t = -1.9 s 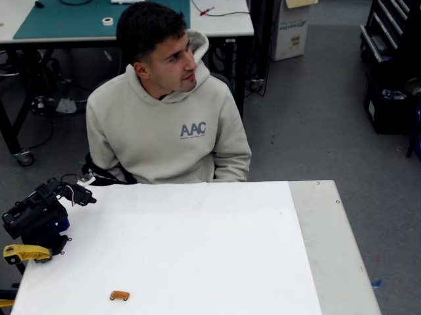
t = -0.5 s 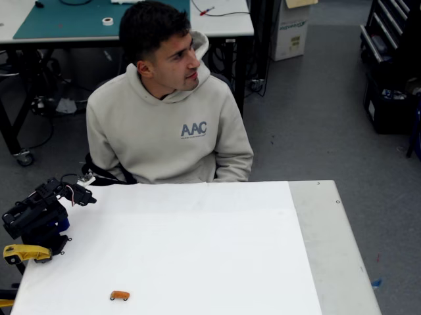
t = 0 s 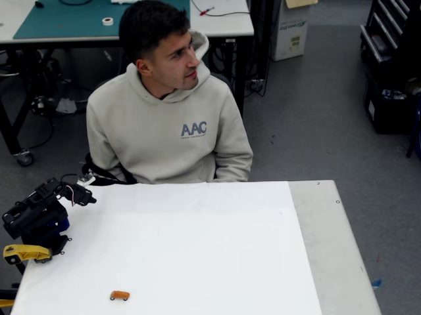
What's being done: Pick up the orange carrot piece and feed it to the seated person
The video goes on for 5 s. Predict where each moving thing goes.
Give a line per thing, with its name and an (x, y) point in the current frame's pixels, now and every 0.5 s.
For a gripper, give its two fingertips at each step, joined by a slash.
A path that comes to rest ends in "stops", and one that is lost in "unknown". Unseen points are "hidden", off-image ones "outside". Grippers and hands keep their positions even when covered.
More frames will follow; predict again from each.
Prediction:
gripper: (98, 203)/(98, 203) (98, 203)/(98, 203) (98, 203)/(98, 203) (98, 203)/(98, 203) (98, 203)/(98, 203) (99, 201)/(99, 201) (108, 196)/(108, 196) (128, 210)/(128, 210) (132, 235)/(132, 235) (115, 266)/(115, 266) (115, 292)/(115, 292)

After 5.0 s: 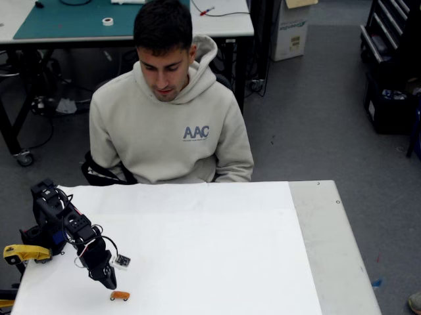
orange carrot piece: (120, 295) (120, 295) (120, 295) (120, 295) (120, 295) (121, 295) (121, 294) (127, 287) (144, 272) (163, 247) (182, 176)
gripper: (115, 292)/(115, 292) (118, 294)/(118, 294) (117, 293)/(117, 293) (118, 293)/(121, 293) (120, 292)/(129, 291) (117, 295)/(127, 295) (117, 297)/(125, 297) (116, 297)/(120, 297) (125, 292)/(129, 292) (162, 251)/(165, 248) (181, 177)/(182, 174)

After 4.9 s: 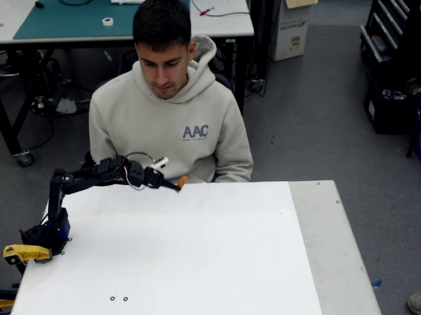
orange carrot piece: (182, 184) (183, 146) (175, 132) (168, 118) (163, 108) (162, 108) (162, 108) (162, 105) (162, 102) stops
gripper: (181, 190)/(182, 187) (186, 151)/(185, 147) (176, 121)/(175, 118) (170, 114)/(169, 111) (167, 110)/(165, 107) (168, 110)/(166, 107) (166, 109)/(164, 106) (166, 109)/(160, 99) (174, 117)/(169, 108) (174, 119)/(174, 118) (171, 115)/(171, 115)

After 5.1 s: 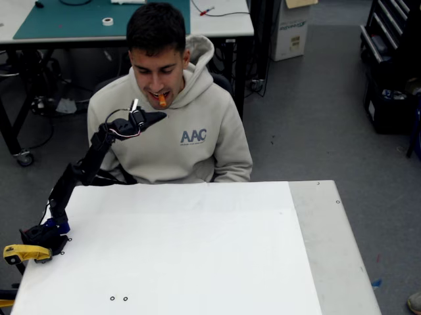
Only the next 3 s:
gripper: (168, 114)/(168, 114) (158, 129)/(158, 129) (139, 162)/(139, 162) (119, 183)/(119, 183) (108, 200)/(108, 199) (102, 203)/(102, 203) (102, 201)/(102, 201)

